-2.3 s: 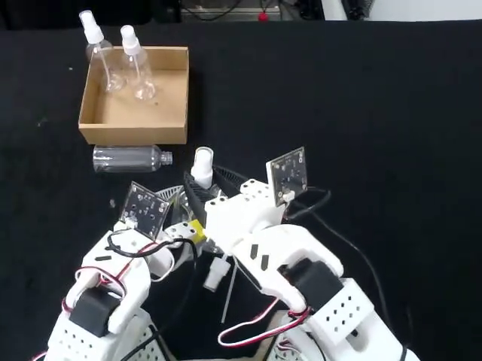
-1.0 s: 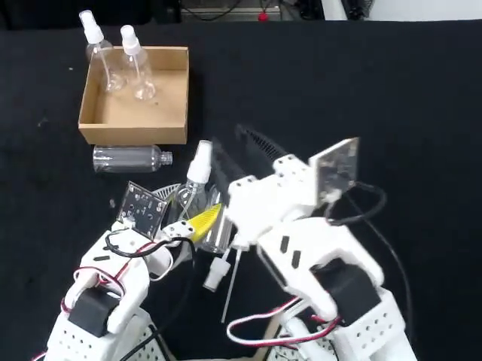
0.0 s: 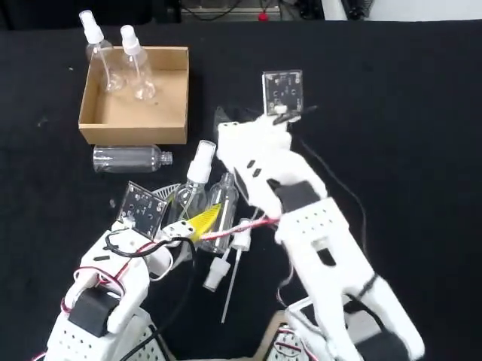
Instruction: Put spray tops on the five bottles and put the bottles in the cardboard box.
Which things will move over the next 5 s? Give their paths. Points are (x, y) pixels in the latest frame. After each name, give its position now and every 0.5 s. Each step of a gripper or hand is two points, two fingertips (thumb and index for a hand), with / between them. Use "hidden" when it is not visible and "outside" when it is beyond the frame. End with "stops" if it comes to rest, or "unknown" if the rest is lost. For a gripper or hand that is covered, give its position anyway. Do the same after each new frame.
white spray top: (200, 164) (195, 164) (196, 164) (199, 164) (200, 165) (195, 168) stops
right gripper: (219, 107)/(230, 108) (214, 106)/(228, 102) (208, 115)/(223, 111) (201, 128)/(218, 124) (194, 140)/(212, 135) (188, 149)/(207, 143) (178, 150)/(197, 141) (177, 150)/(193, 140) (180, 151)/(196, 143) (182, 152)/(198, 144) (185, 152)/(200, 144)

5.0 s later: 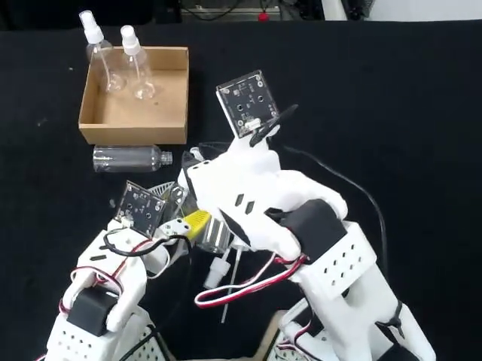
clear plastic bottle: (179, 205) (179, 205) (178, 205) (179, 205) (179, 205) (179, 205) (169, 186) (151, 155) (132, 125) (113, 97) (104, 86)
white spray top: (191, 168) (190, 169) (192, 165) (191, 166) (189, 168) (188, 167) (173, 147) (149, 115) (124, 84) (98, 56) (87, 42)
left gripper: (175, 182)/(215, 201) (175, 182)/(215, 201) (175, 181)/(215, 200) (175, 181)/(215, 200) (175, 181)/(215, 200) (174, 179)/(214, 199) (159, 160)/(202, 176) (137, 129)/(182, 139) (113, 99)/(161, 103) (90, 79)/(138, 77) (80, 69)/(127, 65)
right gripper: (185, 152)/(200, 144) (179, 157)/(194, 147) (175, 165)/(190, 156) (206, 125)/(221, 120) (190, 148)/(204, 140) (192, 157)/(205, 147) (204, 162)/(217, 153) (218, 172)/(232, 164) (229, 179)/(243, 172) (227, 175)/(241, 170) (227, 174)/(241, 169)

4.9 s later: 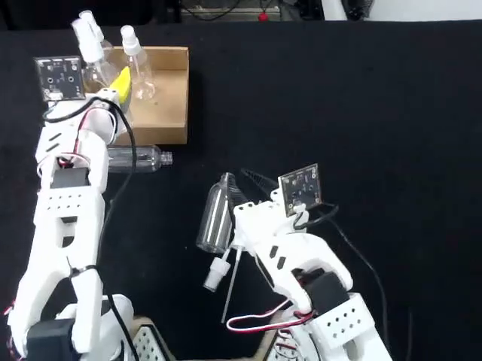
clear plastic bottle: (105, 87) (98, 86) (94, 85) (96, 79) (95, 81) (95, 82) (95, 84) (96, 88) (98, 90) (97, 89) (96, 86)
white spray top: (89, 43) (80, 43) (75, 44) (78, 38) (76, 41) (77, 41) (77, 44) (77, 50) (79, 53) (78, 53) (75, 50)
left gripper: (81, 69)/(129, 66) (74, 66)/(119, 61) (71, 60)/(113, 55) (74, 54)/(114, 49) (72, 56)/(111, 51) (72, 56)/(111, 50) (72, 59)/(110, 53) (73, 64)/(110, 58) (75, 65)/(111, 60) (75, 65)/(111, 59) (74, 64)/(109, 56)
human hand: outside outside outside outside (9, 359)/(8, 350) (10, 359)/(8, 349) (15, 359)/(11, 346) (28, 359)/(15, 337) (39, 359)/(21, 325) (43, 358)/(23, 318) (41, 357)/(20, 315)

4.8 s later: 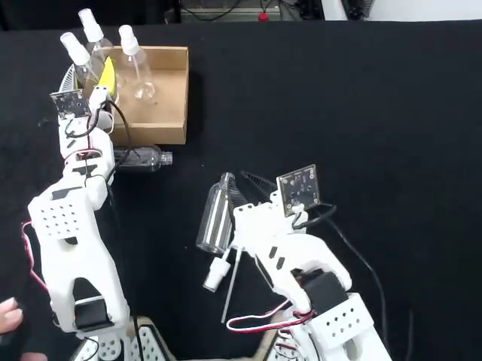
clear plastic bottle: (96, 86) (96, 86) (96, 86) (97, 90) (95, 86) (95, 87) (97, 93) (98, 97) stops
white spray top: (75, 50) (75, 50) (75, 50) (84, 55) (77, 50) (75, 51) (74, 59) (74, 62) (83, 62) (87, 63) (87, 64)
left gripper: (74, 64)/(109, 56) (73, 64)/(109, 56) (73, 64)/(108, 56) (72, 67)/(116, 59) (67, 68)/(111, 59) (66, 69)/(110, 60) (62, 75)/(105, 64) (60, 78)/(103, 67) (57, 80)/(101, 68) (52, 79)/(97, 66) (49, 84)/(95, 70)
human hand: (42, 356)/(20, 314) (39, 358)/(20, 317) (36, 359)/(20, 320) (23, 359)/(10, 321) outside outside outside outside outside outside outside

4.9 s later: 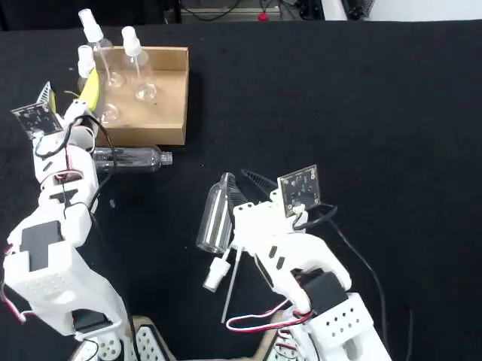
left gripper: (49, 81)/(95, 68) (50, 93)/(97, 79) (56, 118)/(103, 112) (52, 152)/(97, 149) (43, 180)/(84, 172) (61, 173)/(92, 150) (72, 169)/(99, 141) (81, 168)/(108, 140) (90, 169)/(115, 141) (94, 168)/(118, 139) (96, 169)/(121, 140)

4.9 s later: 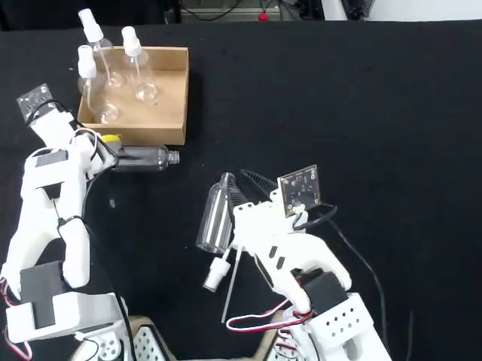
clear plastic bottle: (138, 158) (142, 166) (144, 168) (145, 170) (145, 177) (145, 180) (145, 180) (145, 180) (145, 180) (140, 196) (135, 211)
left gripper: (96, 167)/(120, 137) (96, 177)/(123, 154) (87, 162)/(118, 142) (108, 173)/(137, 147) (93, 176)/(121, 148) (98, 175)/(126, 174) (117, 171)/(142, 206) (134, 167)/(152, 202) (139, 170)/(154, 204) (132, 185)/(149, 216) (126, 200)/(144, 228)

